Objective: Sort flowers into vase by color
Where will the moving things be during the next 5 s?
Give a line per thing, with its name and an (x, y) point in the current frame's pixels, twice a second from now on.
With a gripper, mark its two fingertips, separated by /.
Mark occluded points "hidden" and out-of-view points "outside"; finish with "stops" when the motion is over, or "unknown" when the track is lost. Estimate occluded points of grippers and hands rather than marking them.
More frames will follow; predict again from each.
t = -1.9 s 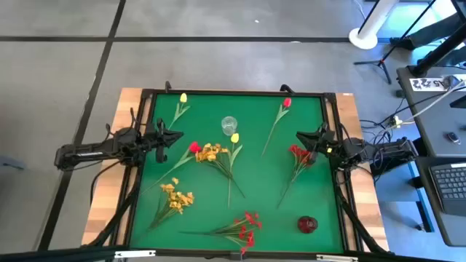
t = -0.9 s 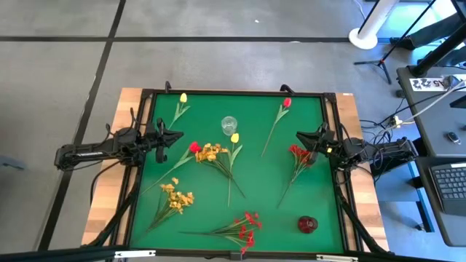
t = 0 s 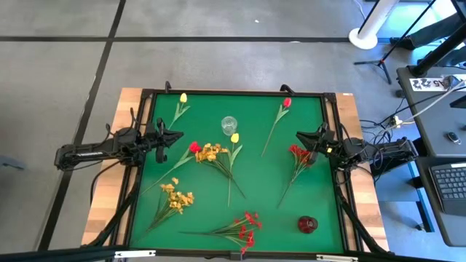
robot's right gripper: (296, 135)/(297, 133) (296, 135)/(297, 133) (296, 135)/(297, 133) (296, 135)/(297, 133) (296, 135)/(297, 133) (296, 135)/(297, 133) (296, 135)/(297, 133) (296, 135)/(297, 133) (297, 134)/(298, 132) (303, 134)/(303, 133) (308, 161)/(309, 161)

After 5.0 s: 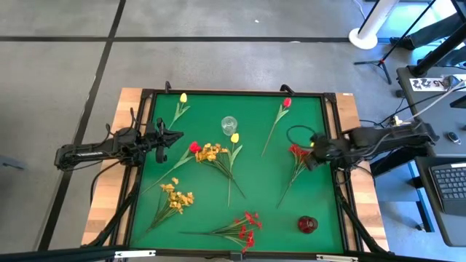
red flower bunch: (298, 168) (298, 168) (298, 168) (301, 163) (299, 140) (303, 147) (333, 166) (338, 188) (331, 205) (320, 211) (313, 209)
robot's right gripper: (308, 161)/(309, 161) (301, 166)/(311, 165) (295, 168)/(307, 170) (301, 165)/(306, 165) (300, 142)/(300, 142) (301, 152)/(301, 152) (325, 177)/(325, 177) (327, 196)/(327, 196) (323, 211)/(323, 211) (316, 213)/(315, 212) (307, 208)/(307, 207)

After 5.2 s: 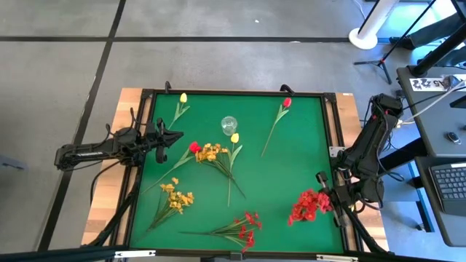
red flower bunch: (310, 207) (304, 208) (296, 212) stops
robot's right gripper: (306, 206)/(306, 205) (308, 211)/(304, 201) (314, 208)/(307, 194) (316, 150)/(318, 138) (318, 120)/(325, 114) (304, 127)/(314, 121) (280, 123)/(288, 119) (276, 118)/(285, 118) (274, 121)/(284, 120) (283, 126)/(290, 123) (286, 131)/(291, 128)

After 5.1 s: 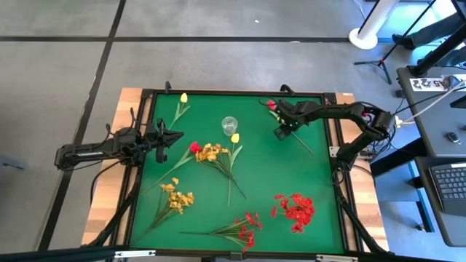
red tulip: (286, 124) (286, 124) (303, 121) (320, 117) (328, 120) (322, 136) (317, 150) (313, 164) (313, 173) (313, 181) (312, 183)
robot's right gripper: (286, 131)/(291, 127) (286, 130)/(289, 128) (289, 126)/(289, 126) (306, 118)/(306, 118) (331, 134)/(331, 134) (321, 152)/(321, 152) (309, 164)/(309, 164) (310, 175)/(310, 175) (311, 183)/(311, 183) (312, 191)/(312, 191) (311, 195)/(310, 192)

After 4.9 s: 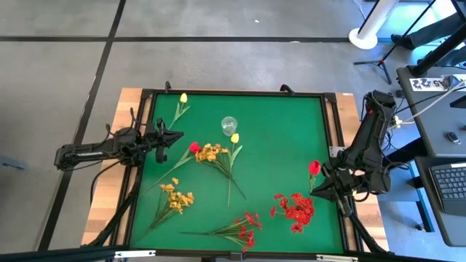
robot's right gripper: (310, 194)/(310, 193) (313, 203)/(308, 192) (312, 200)/(307, 188) (311, 194)/(308, 182) (316, 171)/(313, 157) (318, 145)/(320, 132) (319, 144)/(320, 128) (312, 140)/(314, 124) (306, 131)/(310, 117) (304, 117)/(310, 105) (304, 114)/(309, 103)

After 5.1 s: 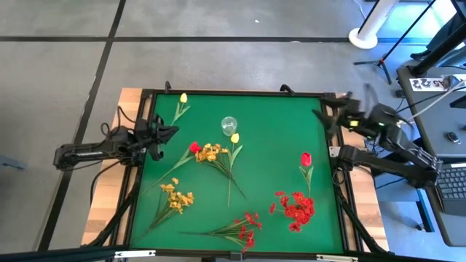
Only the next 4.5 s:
yellow tulip: (175, 119) (175, 119) (175, 119) (175, 119) (175, 119) (175, 119) (175, 119) (184, 111) (213, 94) (234, 87)
robot's left gripper: (179, 129)/(179, 129) (184, 122)/(184, 122) (187, 119)/(187, 119) (177, 119)/(178, 119) (170, 124)/(176, 125) (170, 121)/(177, 123) (172, 126)/(177, 128) (181, 121)/(181, 121) (219, 100)/(219, 100) (236, 96)/(236, 96)
robot's right gripper: (312, 110)/(317, 99) (317, 113)/(321, 104) (316, 113)/(321, 103) (317, 113)/(321, 103) (315, 117)/(319, 106) (314, 119)/(317, 108) (313, 121)/(316, 110) (313, 121)/(316, 110) (312, 122)/(315, 111) (309, 123)/(312, 113)

